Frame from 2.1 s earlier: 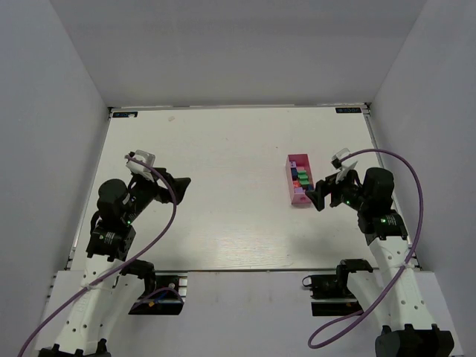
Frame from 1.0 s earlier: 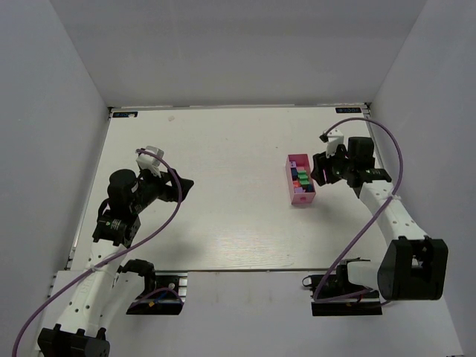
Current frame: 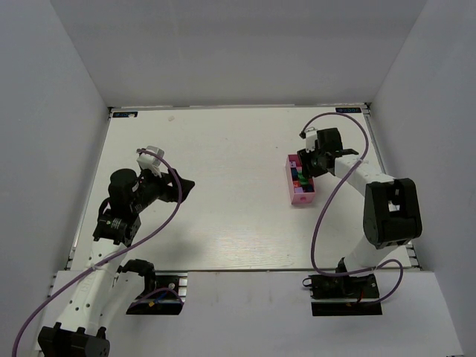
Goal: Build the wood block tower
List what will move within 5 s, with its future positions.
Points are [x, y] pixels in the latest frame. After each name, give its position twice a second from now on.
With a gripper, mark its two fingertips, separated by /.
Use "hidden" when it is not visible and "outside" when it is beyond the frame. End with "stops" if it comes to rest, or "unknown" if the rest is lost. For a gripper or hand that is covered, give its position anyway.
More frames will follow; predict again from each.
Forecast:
pink box: [300, 179] [300, 179] [302, 179] [300, 173] [295, 168] [294, 165] [294, 166] [292, 170] [292, 172] stops
purple cube: [293, 165] [293, 166] [290, 168] [286, 163] [281, 159] hidden hidden hidden hidden hidden hidden
dark blue cube: [295, 173] [295, 174] [295, 175] [292, 170] [287, 165] hidden hidden hidden hidden hidden hidden
robot's right gripper: [304, 174]/[313, 171] [305, 171]/[311, 169] [308, 168]/[308, 168] [305, 159]/[305, 159] [299, 153]/[299, 153] [292, 156]/[292, 156] [287, 157]/[287, 157] [285, 162]/[286, 156] [282, 172]/[286, 160] [272, 182]/[280, 165] [275, 180]/[290, 162]

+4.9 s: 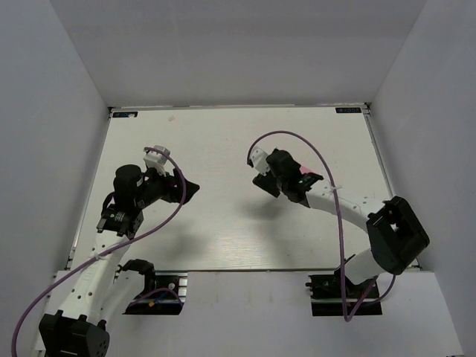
robot's right gripper: [273, 183]/[287, 164] [283, 172]/[299, 156] [287, 179]/[301, 164] [290, 180]/[304, 165] [291, 181]/[303, 167] [291, 181]/[303, 168] [291, 181]/[303, 169] [291, 181]/[303, 169] [293, 175]/[305, 162] stops

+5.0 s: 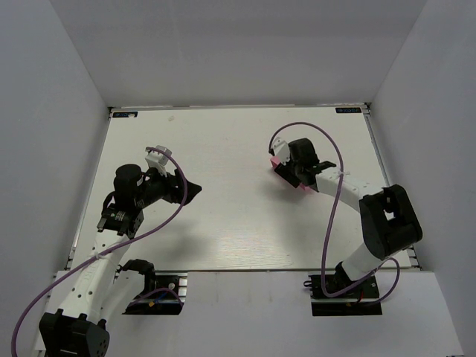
pink box: [295, 172] [290, 172] [287, 171] [291, 167] [300, 152] [309, 141] [319, 146] [314, 156] [319, 157] stops
robot's right gripper: [294, 176]/[306, 161] [292, 178]/[301, 163] [287, 177]/[293, 162] [281, 182]/[288, 167] [288, 175]/[296, 161] [306, 149]/[322, 138] [317, 149]/[333, 147] [314, 158]/[326, 161] [321, 157]/[331, 162] [323, 158]/[335, 164] [340, 143]/[360, 141]

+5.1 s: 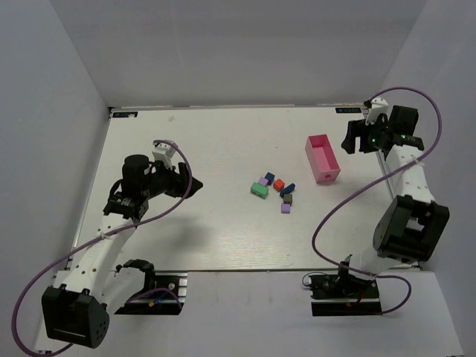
robot's left gripper: [188, 179]/[202, 184] [230, 181]/[231, 182] [242, 183]/[250, 192] [253, 178]/[261, 189] [257, 183]/[263, 196] [256, 184]/[262, 199] [257, 182]/[263, 199] [255, 183]/[260, 199] [252, 191]/[256, 203] stops
robot's right gripper: [342, 145]/[362, 141] [320, 162]/[320, 162] [303, 181]/[308, 175] stops

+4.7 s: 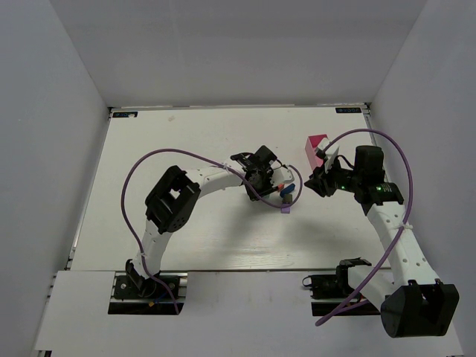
green block: [260, 190] hidden hidden [244, 198] [241, 199] stops
robot's left gripper: [256, 192]/[259, 199] [248, 196]/[251, 203] [240, 193]/[241, 201] [240, 196]/[240, 204] [237, 195]/[237, 203] [235, 194]/[235, 202] [234, 189]/[234, 206] [233, 168]/[238, 189] [211, 173]/[230, 187] [192, 172]/[215, 185] [186, 176]/[209, 189]
robot's right gripper: [305, 183]/[309, 177] [304, 183]/[309, 177] [304, 183]/[309, 176] [304, 183]/[308, 177] [304, 183]/[308, 176] [304, 183]/[309, 176] [304, 183]/[309, 176] [302, 187]/[309, 176] [292, 205]/[291, 189] [277, 198]/[272, 183] [265, 185]/[257, 172]

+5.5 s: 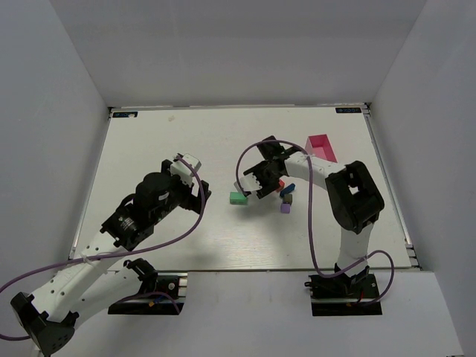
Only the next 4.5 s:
robot's right gripper: [264, 188]/[256, 176] [258, 186]/[253, 173] [258, 188]/[254, 177] [259, 188]/[257, 180] [256, 194]/[255, 186] [252, 200]/[252, 192] [253, 203]/[253, 195] stops

